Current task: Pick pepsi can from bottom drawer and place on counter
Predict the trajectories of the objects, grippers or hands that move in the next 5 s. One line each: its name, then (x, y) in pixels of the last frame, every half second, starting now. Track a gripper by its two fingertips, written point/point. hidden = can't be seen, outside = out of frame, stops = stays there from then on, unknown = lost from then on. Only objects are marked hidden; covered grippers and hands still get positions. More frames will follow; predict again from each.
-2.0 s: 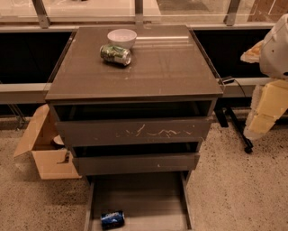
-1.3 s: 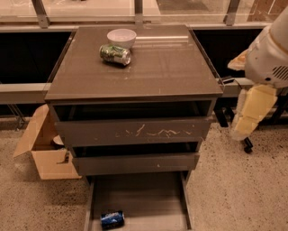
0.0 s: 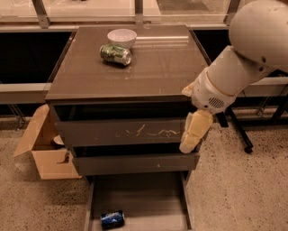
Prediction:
robot gripper with yellow fingers: (184, 150)/(182, 92) (165, 172)/(162, 115) (152, 188)/(148, 130) (144, 198)/(140, 142) (140, 203)/(136, 150) (136, 207)/(132, 155) (131, 210)/(124, 160) (127, 215)/(118, 167) (122, 224)/(113, 178) (119, 226)/(112, 182) (115, 229)/(109, 187)

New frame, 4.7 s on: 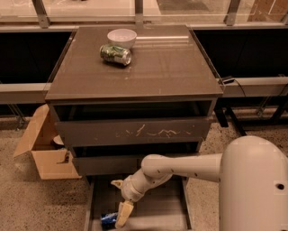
robot gripper with yellow fingers: (118, 226)/(112, 183) (113, 229)/(107, 188) (113, 229)/(108, 192) (115, 229)/(112, 194) (115, 229)/(113, 194) (114, 229)/(113, 193) (113, 229)/(113, 192) (113, 229)/(113, 192) (112, 229)/(112, 196) (111, 228)/(111, 201) (109, 226)/(109, 206)

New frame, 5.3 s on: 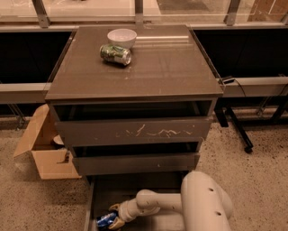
blue pepsi can: (108, 220) (111, 222) (119, 224) (119, 223) (117, 216) (115, 208) (114, 207) (113, 201) (113, 192) (114, 185) (117, 172)
robot gripper with yellow fingers: (109, 228)/(109, 209) (114, 229)/(113, 213) (123, 229)/(120, 214) (122, 229)/(119, 213) (121, 224)/(117, 205) (120, 217)/(116, 196) (119, 216)/(114, 194) (119, 210)/(113, 187) (120, 201)/(112, 177) (120, 195)/(113, 170) (123, 181)/(116, 156)

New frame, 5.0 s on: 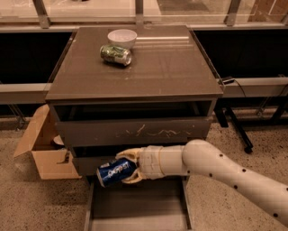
blue pepsi can: (117, 172) (119, 149) (121, 138) (126, 125) (136, 102) (145, 80) (153, 58) (157, 47) (159, 46) (161, 47) (164, 50)
robot gripper with yellow fingers: (123, 181)/(116, 156) (126, 159)/(118, 132) (128, 148)/(120, 120) (132, 136)/(125, 108) (140, 115)/(137, 85) (147, 93)/(148, 64) (154, 73)/(158, 46) (156, 62)/(163, 38) (157, 60)/(164, 39) (158, 59)/(168, 41) (161, 61)/(173, 46)

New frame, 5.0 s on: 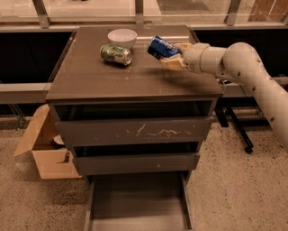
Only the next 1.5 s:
blue pepsi can: (164, 50) (165, 54) (167, 57) (167, 60)
robot gripper with yellow fingers: (161, 61)/(173, 46) (162, 62)/(176, 45) (163, 62)/(179, 45) (164, 62)/(181, 44)

